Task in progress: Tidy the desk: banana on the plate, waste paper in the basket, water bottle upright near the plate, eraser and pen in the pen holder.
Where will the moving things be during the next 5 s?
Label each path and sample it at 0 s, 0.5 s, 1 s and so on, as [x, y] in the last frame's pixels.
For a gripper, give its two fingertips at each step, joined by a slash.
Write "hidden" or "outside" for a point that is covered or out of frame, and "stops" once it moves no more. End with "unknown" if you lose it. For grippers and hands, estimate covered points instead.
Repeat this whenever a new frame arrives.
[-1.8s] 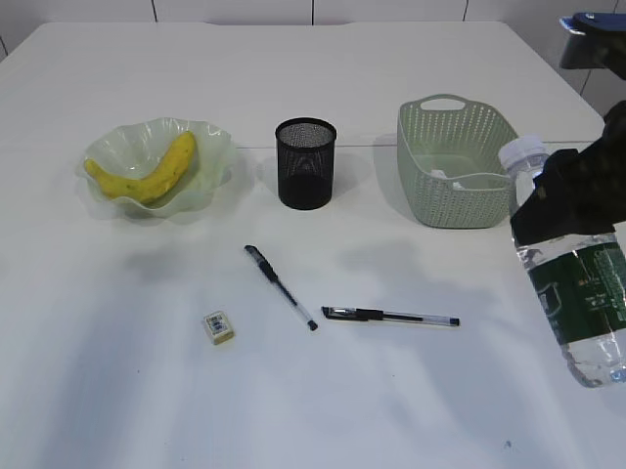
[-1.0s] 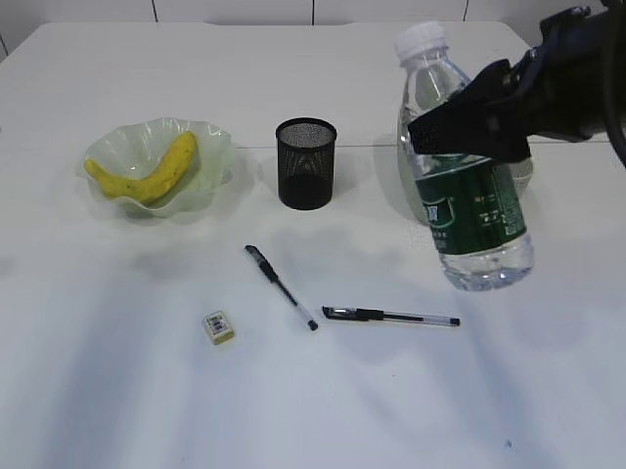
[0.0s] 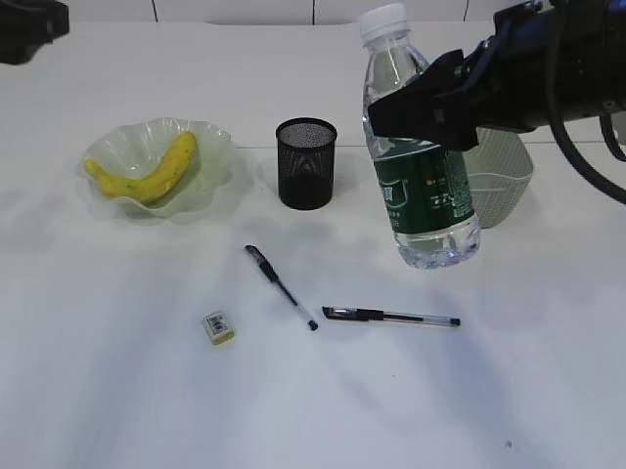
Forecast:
clear water bottle with green label: [418, 141] [420, 134] [412, 108] [412, 83] [379, 78] [351, 73] [328, 71] [298, 72] [274, 80] [273, 87] [260, 106]
robot's left gripper: [26, 18]/[70, 21] [42, 1]/[87, 5] outside [196, 28]/[232, 30] [274, 130]/[312, 142] [280, 109]/[318, 116] [283, 94]/[318, 101] [297, 110]/[330, 130] stops
robot's right gripper: [377, 119]/[408, 105] [380, 112]/[411, 99] [375, 83]/[408, 72] [378, 60]/[412, 50] [344, 55]/[374, 41] [318, 34]/[345, 22] [299, 12]/[323, 4] outside [236, 10]/[260, 2] [236, 25]/[260, 14] [220, 59]/[244, 45]

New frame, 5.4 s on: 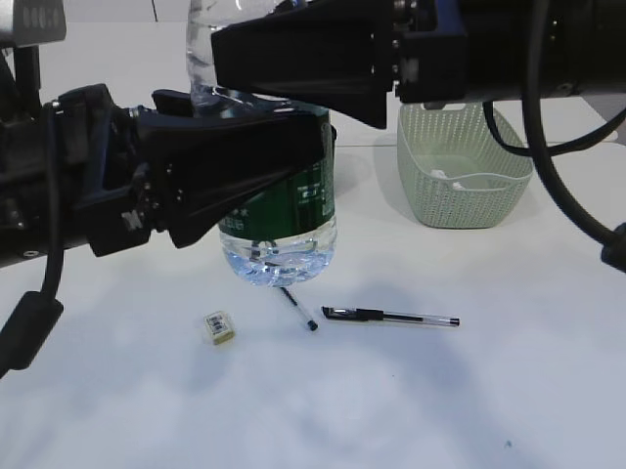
clear water bottle with green label: [259, 105] [259, 102] [258, 99] [248, 85] [243, 79] [242, 77] [242, 77] [215, 68] [181, 60] [113, 45] [61, 35]
robot's left gripper: [305, 114]/[326, 129] [305, 113]/[326, 128] [302, 112]/[324, 128] [288, 99]/[313, 112] [284, 97]/[310, 108] [283, 95]/[309, 106] [283, 96]/[309, 106] [269, 90]/[294, 99] [213, 71]/[237, 76] [131, 50]/[156, 53] [73, 39]/[101, 43]
robot's right gripper: [219, 57]/[244, 44] [219, 55]/[246, 42] [218, 55]/[252, 40] [220, 45]/[262, 32] [229, 40]/[274, 29] [231, 39]/[277, 29] [234, 59]/[279, 44] [235, 59]/[280, 44] [240, 57]/[285, 43] [259, 96]/[304, 77] [405, 227]/[454, 200]

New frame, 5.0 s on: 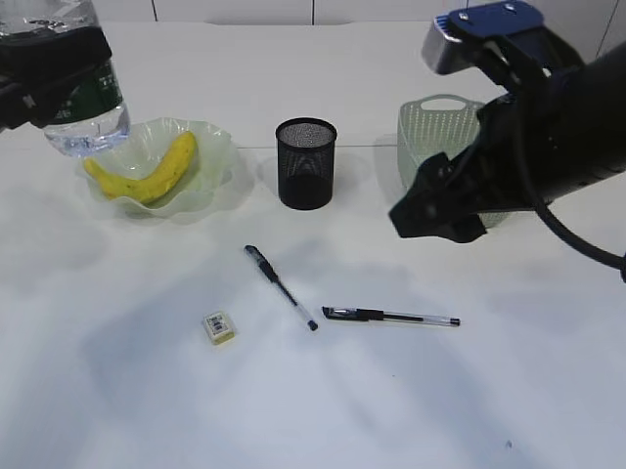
clear water bottle with green label: [61, 35] [89, 103] [118, 170] [141, 217] [154, 220] [152, 231] [141, 244] stops
robot's left gripper: [73, 39]/[101, 43] [85, 61]/[114, 69] [128, 167]/[155, 180] [151, 229]/[174, 240] [165, 231]/[186, 242] [169, 252]/[194, 269] [163, 269]/[192, 291] [148, 203]/[184, 230] [113, 120]/[158, 149] [38, 55]/[93, 66] [1, 40]/[55, 40]
robot's right gripper: [405, 227]/[454, 200] [504, 224]/[558, 188] [509, 221]/[563, 182] [511, 220]/[564, 181] [510, 219]/[564, 180] [510, 219]/[564, 180] [510, 219]/[564, 180] [511, 218]/[565, 178] [509, 219]/[563, 181] [505, 223]/[560, 186] [516, 235]/[571, 198]

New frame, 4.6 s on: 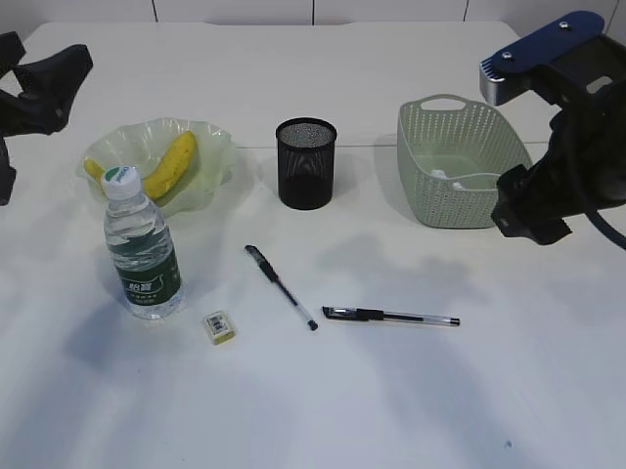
robot's left gripper: [30, 53]/[84, 61] outside/[51, 33] outside outside outside outside/[2, 166] outside/[33, 168] outside/[54, 75] outside/[49, 84] outside/[35, 115] outside
robot's right gripper: [506, 225]/[561, 188] [516, 235]/[571, 198] [518, 237]/[573, 199] [537, 254]/[592, 215] [534, 252]/[590, 213] [481, 252]/[540, 227] [418, 264]/[478, 262] [446, 350]/[508, 348] [454, 352]/[517, 350] [451, 343]/[514, 341] [451, 334]/[513, 331]

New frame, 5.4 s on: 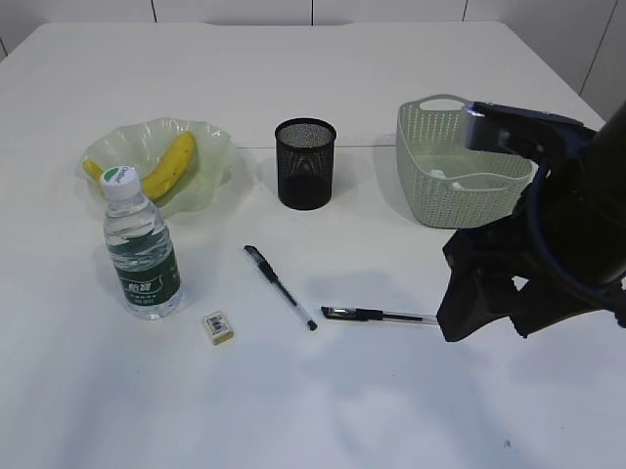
robot's right gripper: [452, 335]/[513, 330] [433, 318]/[490, 311] [364, 305]/[417, 290] [311, 301]/[363, 285] [267, 302]/[317, 280] [228, 314]/[275, 290] [211, 311]/[256, 288] [207, 321]/[252, 299] [203, 338]/[248, 320] [211, 334]/[239, 323] [217, 331]/[232, 325]

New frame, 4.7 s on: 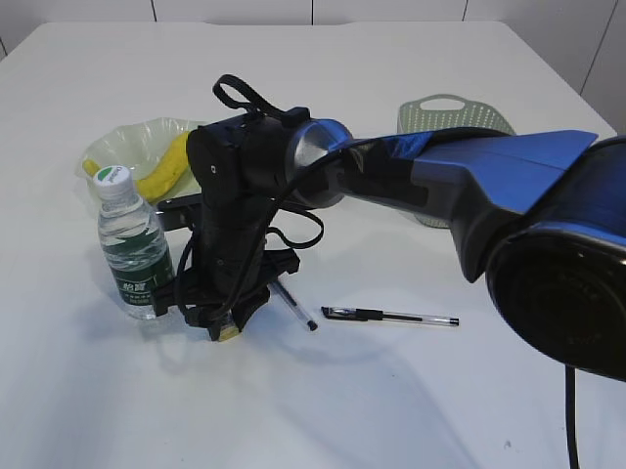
small yellow eraser: [225, 325] [227, 328] [236, 316] [244, 275] [284, 207] [311, 150] [304, 117] [306, 142] [307, 166] [308, 176] [309, 182]
robot's right gripper: [215, 332]/[234, 325] [219, 333]/[234, 327] [229, 325]/[244, 319] [234, 280]/[248, 273] [289, 211]/[302, 207] [306, 146]/[318, 143] [300, 108]/[312, 106] [299, 101]/[310, 99] [297, 117]/[309, 114] [291, 119]/[312, 114] [311, 132]/[334, 128]

